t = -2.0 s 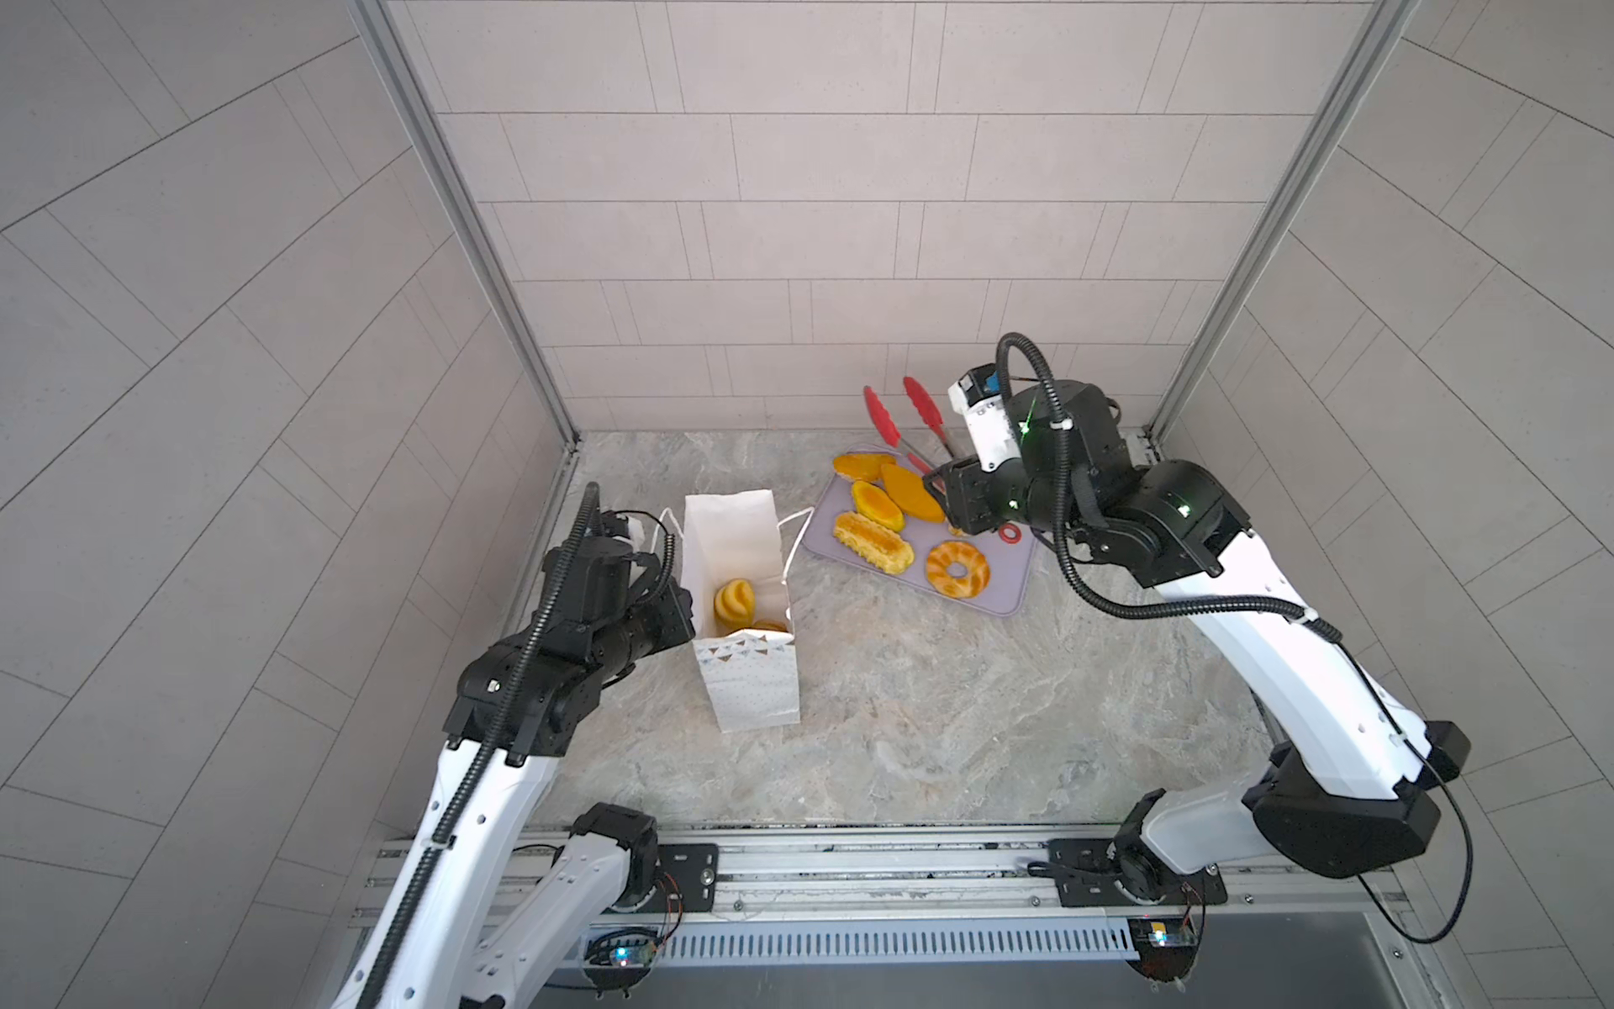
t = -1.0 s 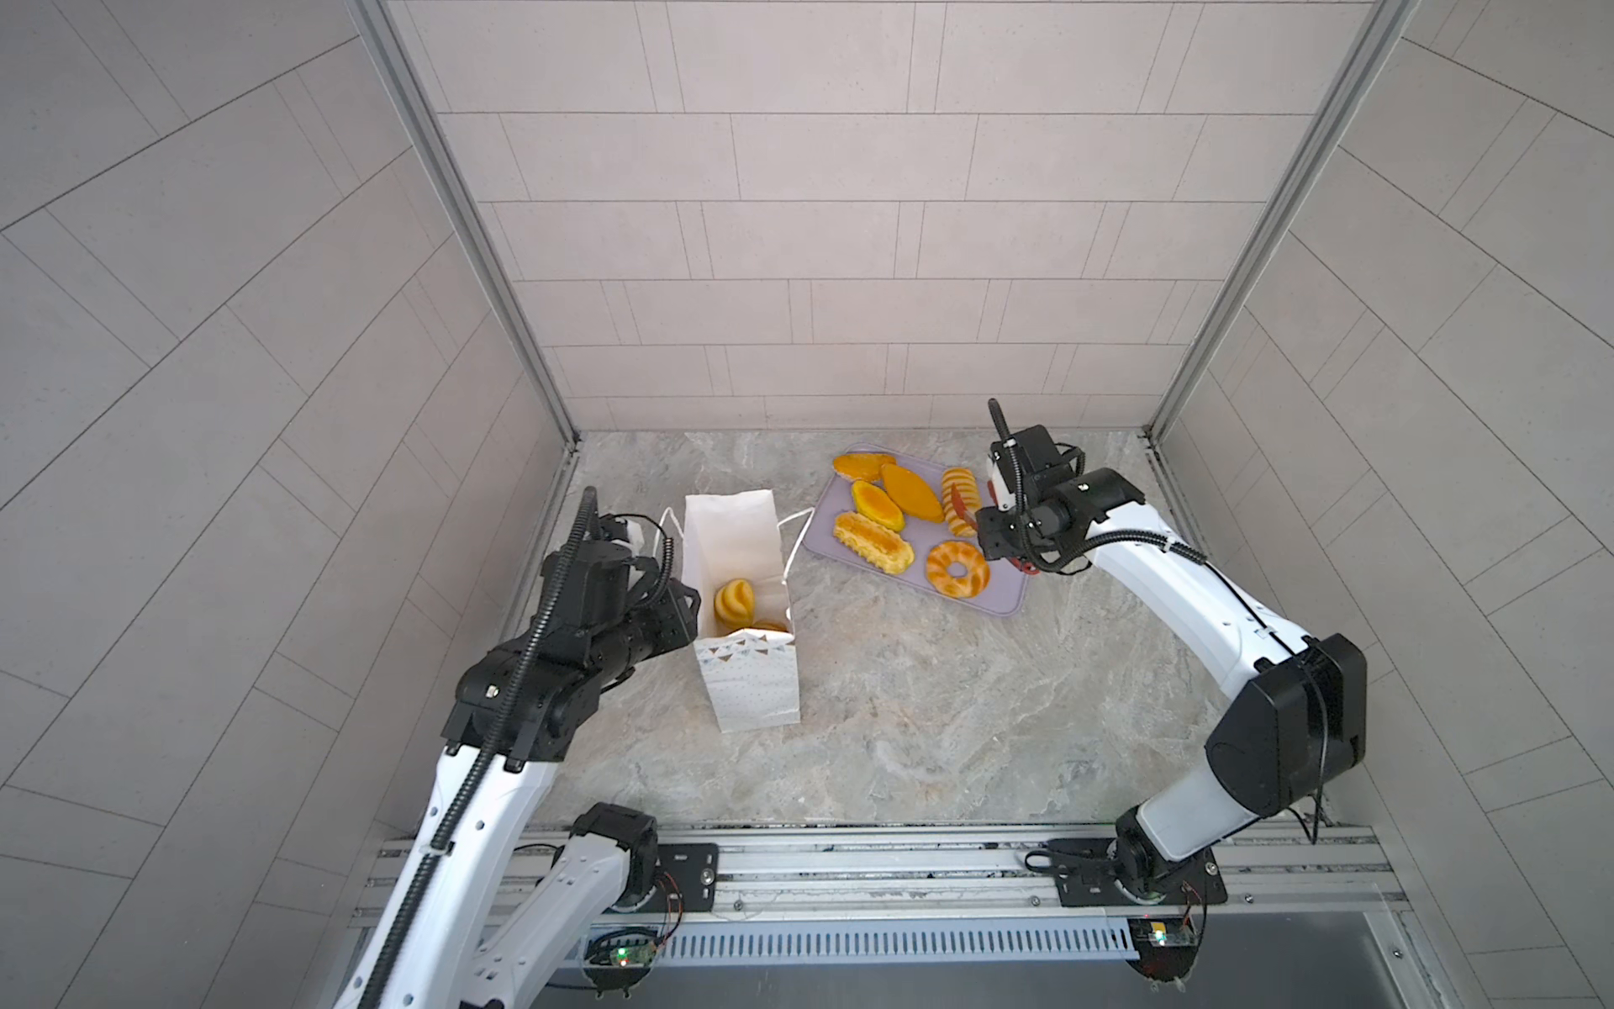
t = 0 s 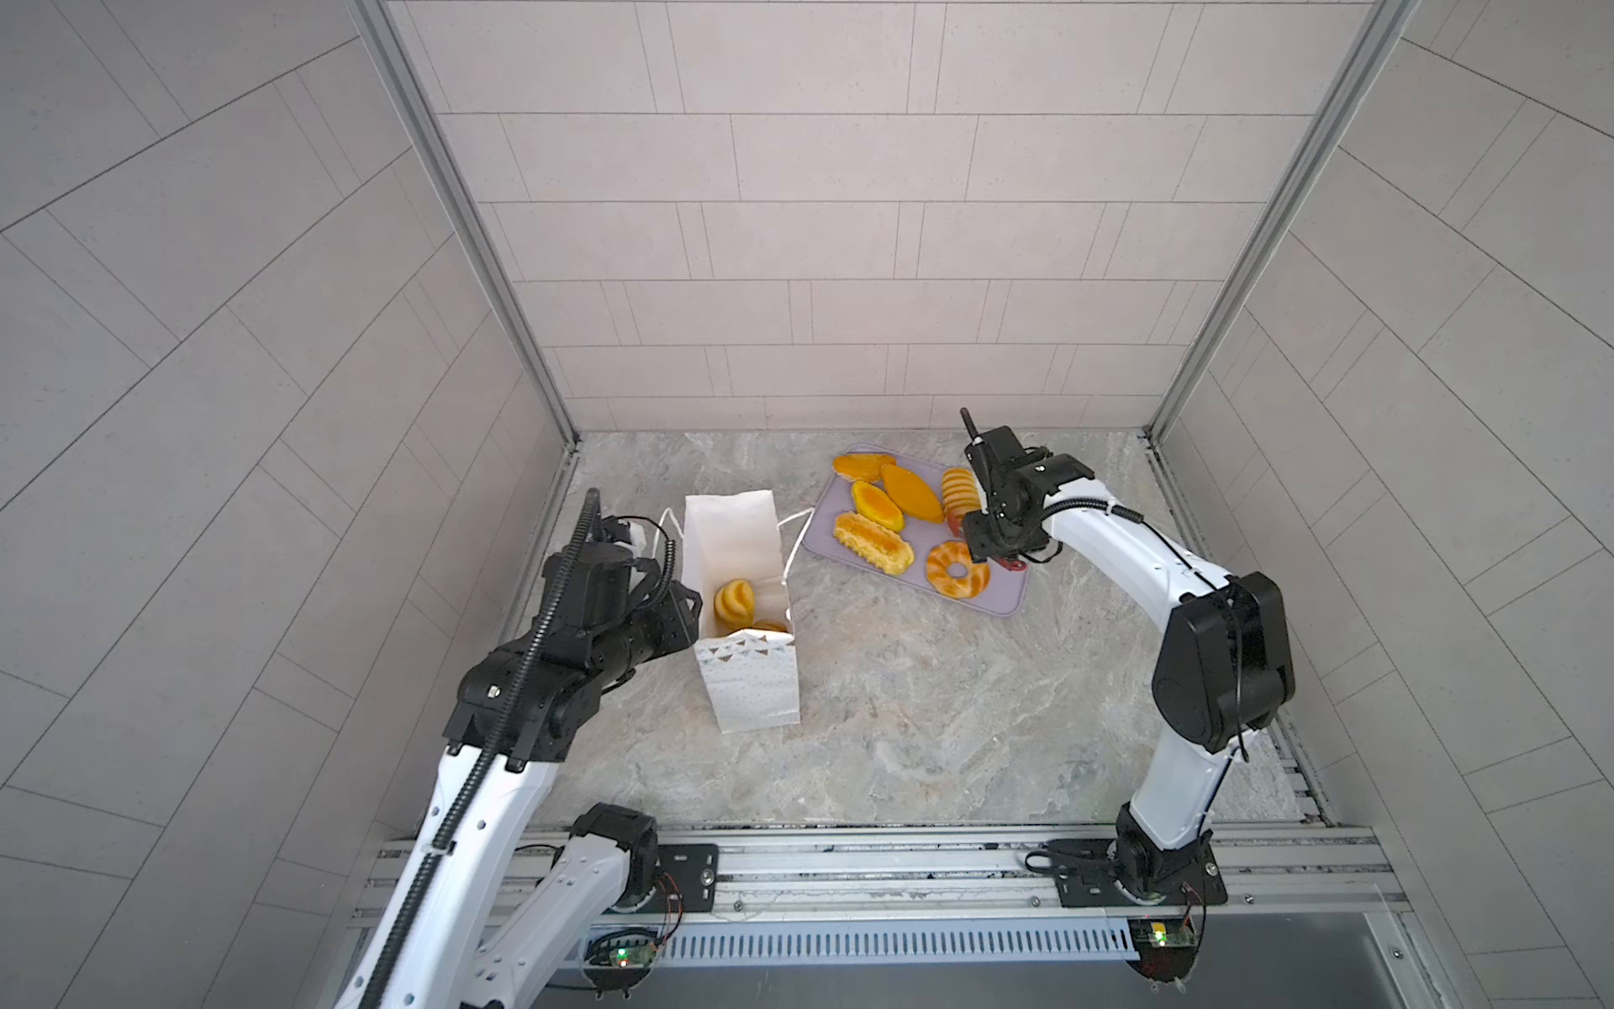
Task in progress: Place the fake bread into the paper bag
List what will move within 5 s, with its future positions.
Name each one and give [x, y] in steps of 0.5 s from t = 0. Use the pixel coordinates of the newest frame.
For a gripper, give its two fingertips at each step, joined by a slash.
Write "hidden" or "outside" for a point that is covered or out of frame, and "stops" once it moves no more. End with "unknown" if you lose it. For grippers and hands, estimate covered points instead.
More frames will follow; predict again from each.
ridged yellow spiral bread: [963, 499] [962, 498] [961, 497] [961, 497] [966, 497] [973, 494] [978, 489] [971, 479] [958, 459] [917, 426] [844, 422]
right gripper: [951, 515]/[986, 504] [949, 518]/[984, 506] [948, 520]/[981, 507] [948, 517]/[978, 507] [956, 510]/[984, 499] [958, 494]/[989, 487] [961, 482]/[991, 477] [956, 469]/[986, 464] [950, 453]/[982, 448] [915, 424]/[949, 416] [849, 423]/[885, 409]

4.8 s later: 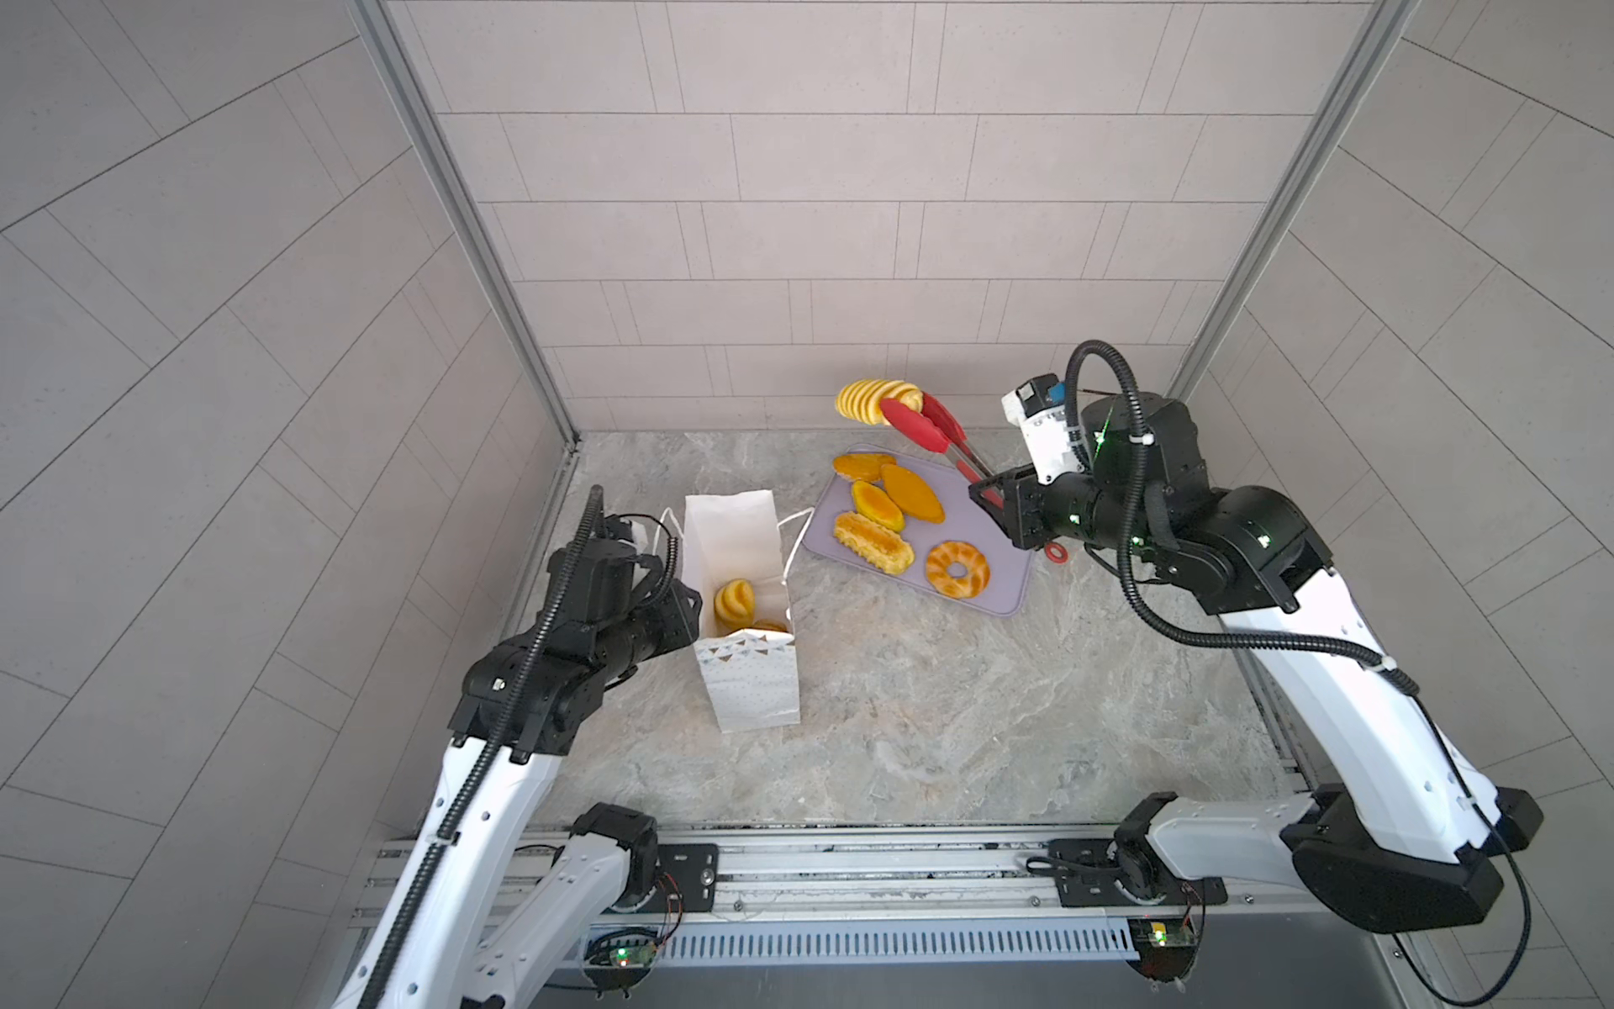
ridged yellow spiral bread: [880, 401] [789, 454] [778, 495] [768, 539] [757, 592] [726, 621] stops
right gripper: [883, 401]/[918, 391] [799, 457]/[835, 436] [778, 497]/[817, 474] [760, 528]/[801, 501] [755, 513]/[799, 479] [789, 463]/[830, 438] [878, 437]/[919, 422] [916, 485]/[953, 475] [917, 504]/[952, 493] [918, 522]/[951, 510] [912, 524]/[946, 511]

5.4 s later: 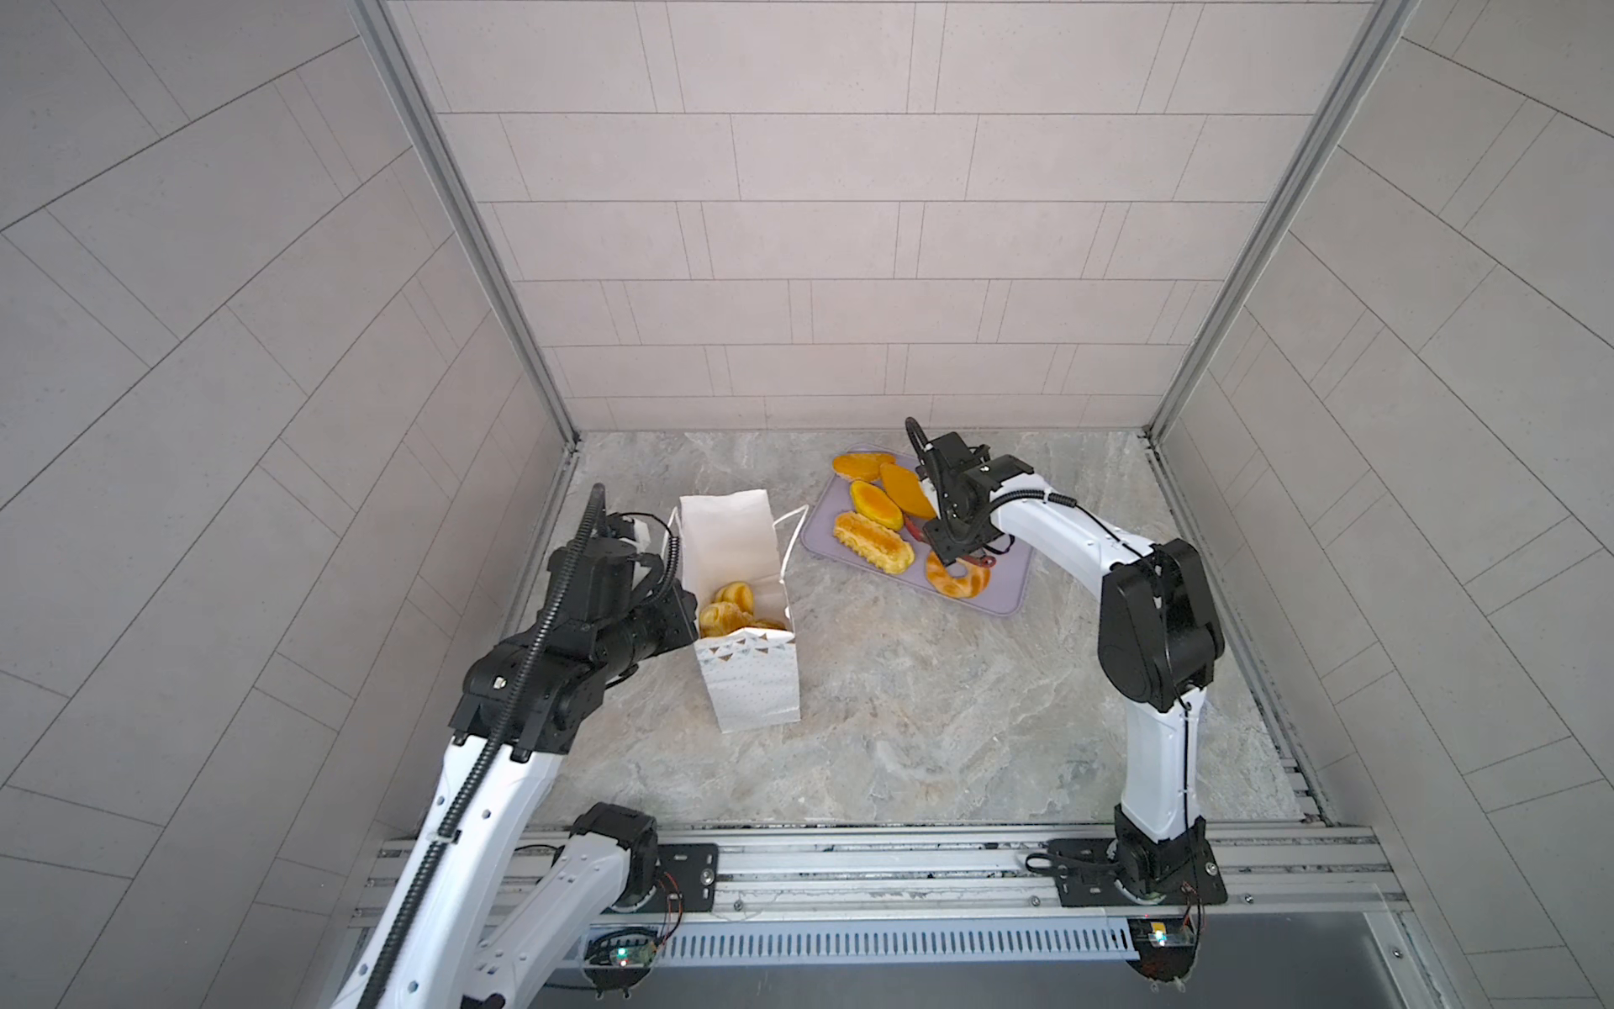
flat orange oval bread: [910, 492] [910, 492] [915, 496] [922, 495] [924, 476] [911, 447] [868, 430] [817, 423] [780, 444] [747, 467] [736, 483]
right gripper: [905, 520]/[941, 507] [905, 516]/[939, 505] [909, 517]/[941, 506] [914, 516]/[945, 503] [915, 499]/[948, 485] [900, 472]/[939, 458] [861, 461]/[905, 442] [810, 460]/[860, 435] [776, 482]/[829, 456] [744, 506]/[797, 477] [734, 522]/[785, 490]

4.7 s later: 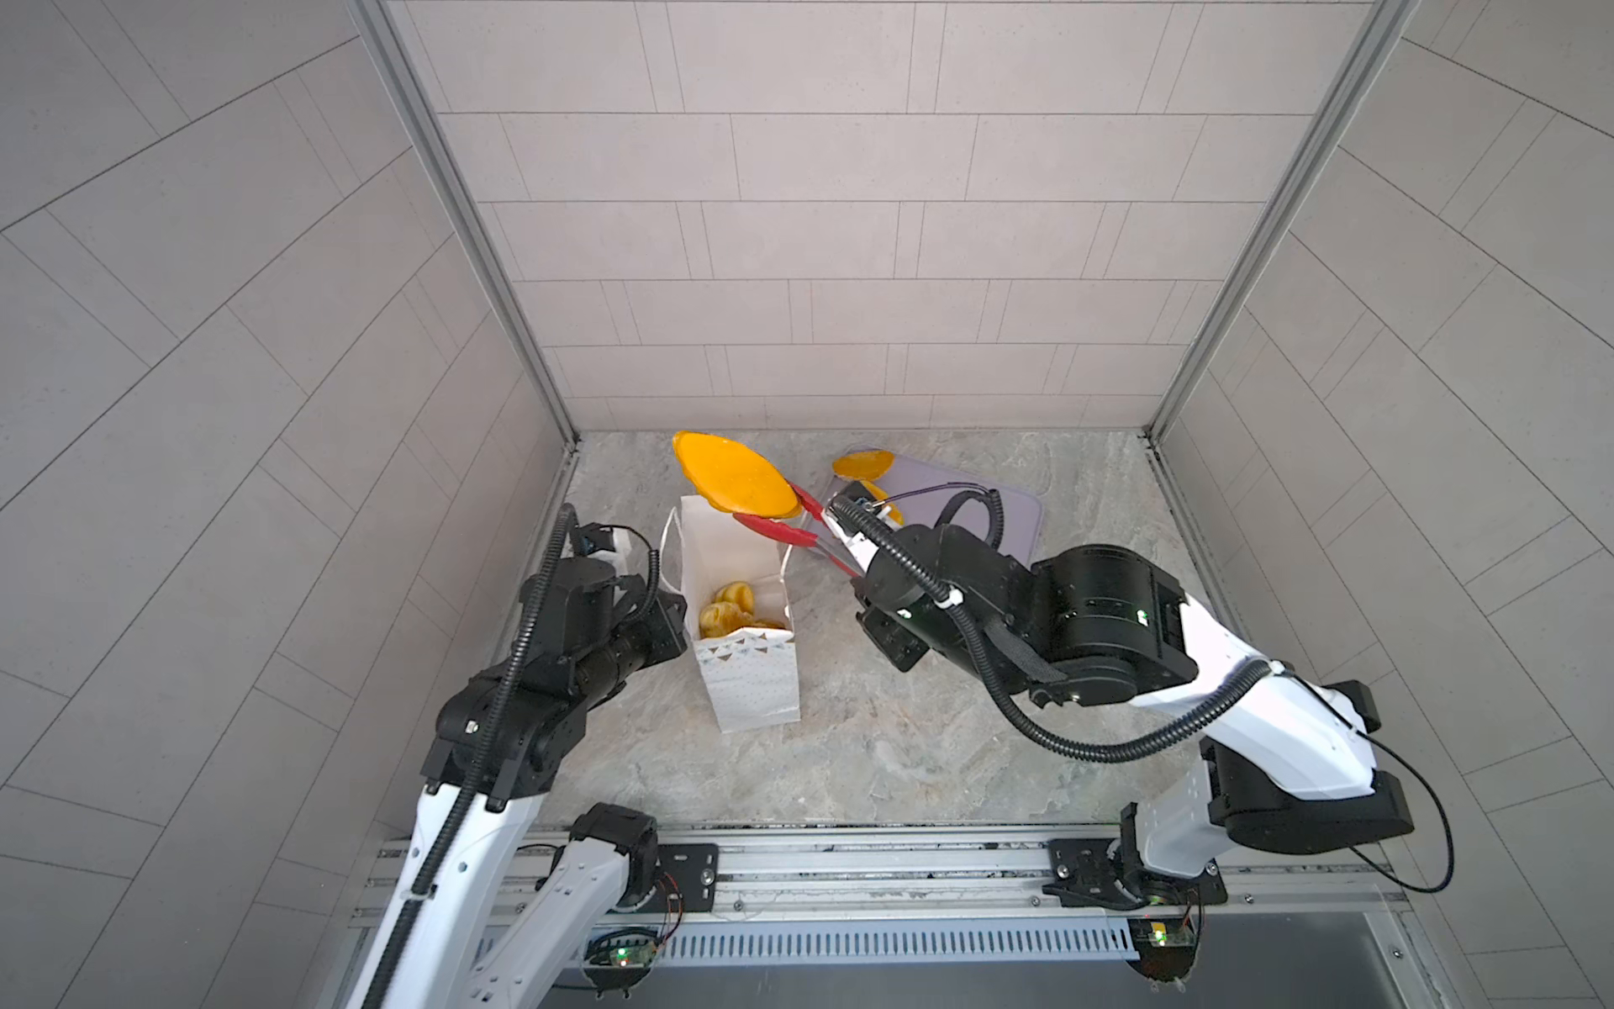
flat orange oval bread: [736, 474] [736, 487] [732, 505] [740, 509] [745, 525] [727, 577] [742, 586] stops
right gripper: [734, 515]/[787, 484] [734, 525]/[785, 493] [732, 540]/[778, 507] [740, 542]/[783, 507] [749, 547]/[789, 512] [749, 545]/[787, 510] [756, 516]/[794, 484] [799, 454]/[837, 431] [923, 454]/[956, 441] [966, 511]/[994, 508] [968, 543]/[999, 540]

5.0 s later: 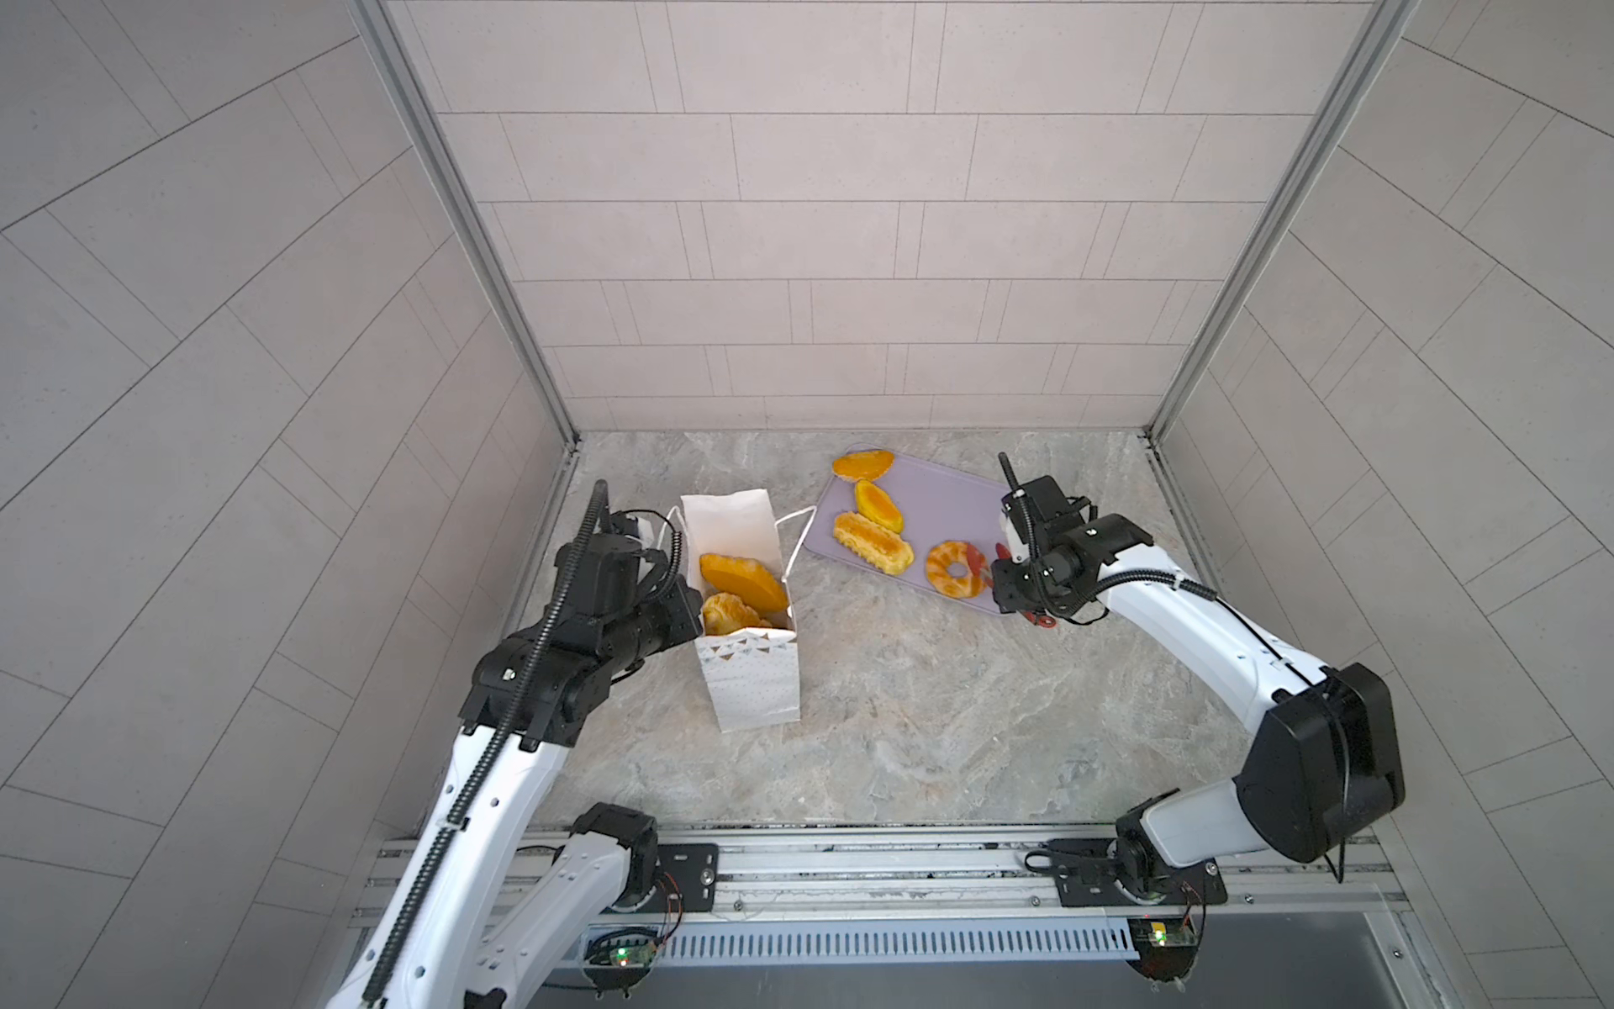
ring-shaped bread: [956, 570] [956, 568] [956, 565] [956, 563] [960, 558] [966, 560] [966, 558] [966, 557] [969, 556] [969, 532] [966, 484]
right gripper: [968, 545]/[999, 542] [966, 555]/[996, 547] [966, 555]/[994, 547] [968, 548]/[989, 543] [975, 543]/[993, 538] [975, 543]/[1003, 538] [971, 548]/[1000, 541] [966, 552]/[996, 545] [974, 546]/[998, 541] [978, 519]/[999, 517] [977, 470]/[999, 467]

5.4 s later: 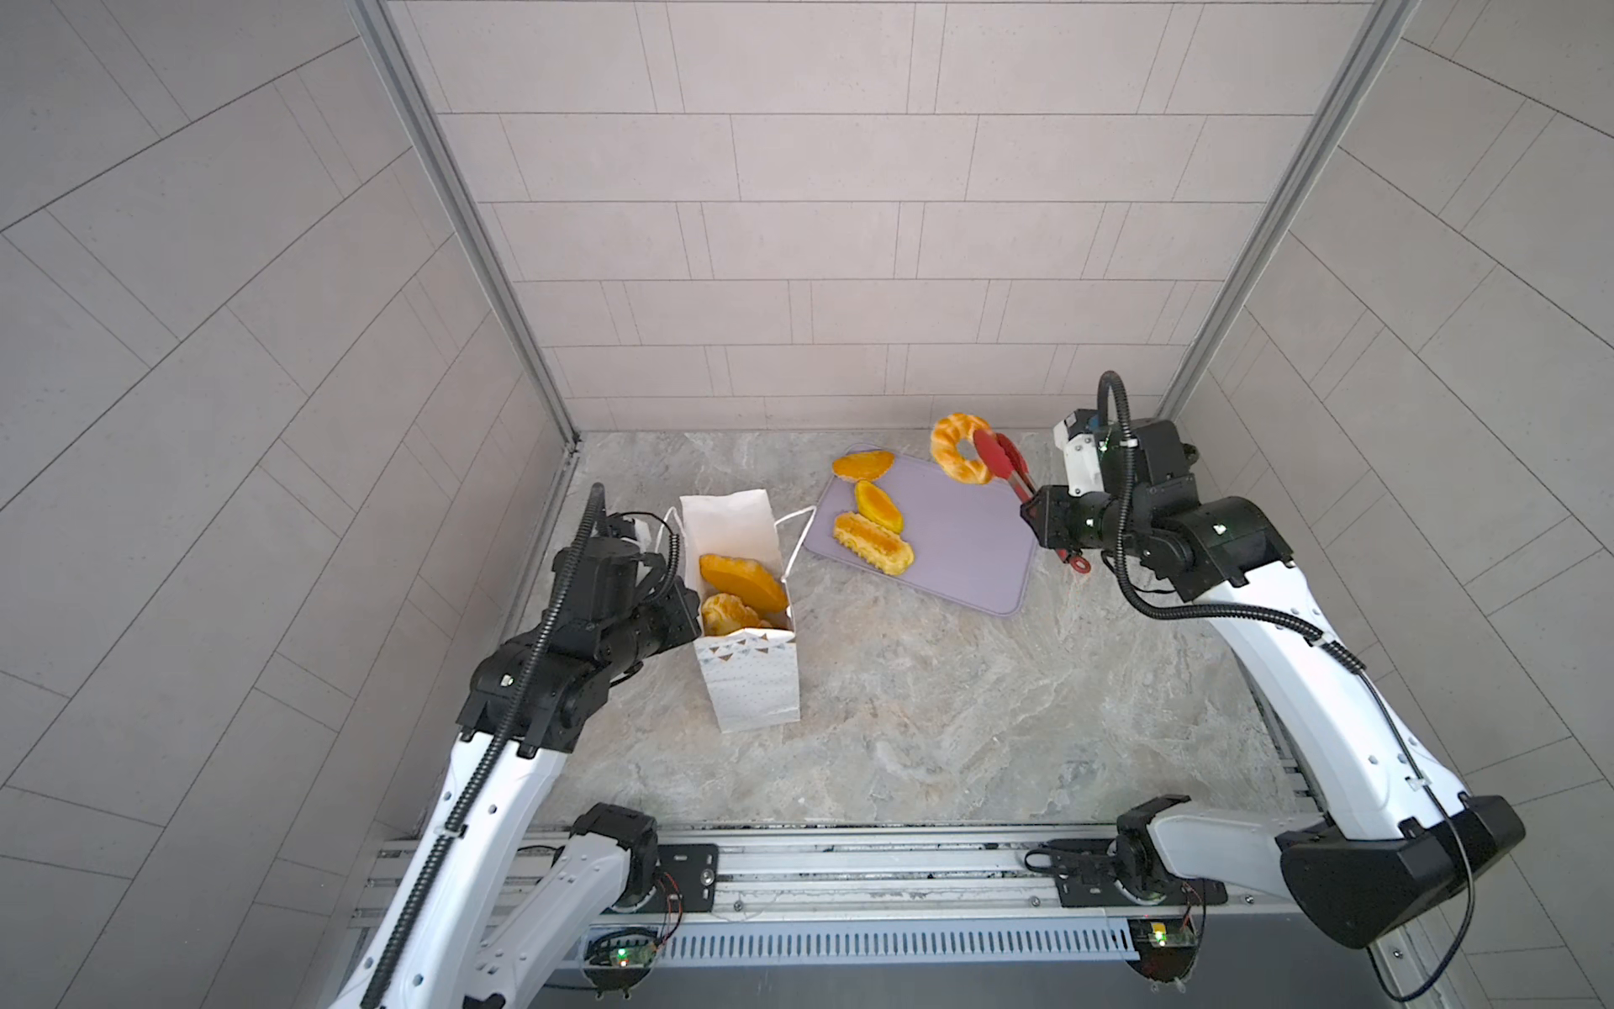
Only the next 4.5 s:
ring-shaped bread: [963, 449] [886, 431] [810, 451] [741, 492] [741, 515] [746, 515] [746, 613] [759, 621] stops
right gripper: [976, 434]/[999, 431] [897, 406]/[922, 404] [818, 424]/[843, 417] [741, 467]/[767, 452] [739, 492]/[764, 474] [746, 497]/[769, 477] [746, 494]/[772, 469] [837, 421]/[863, 406] [877, 480]/[897, 472] [905, 530]/[923, 527]

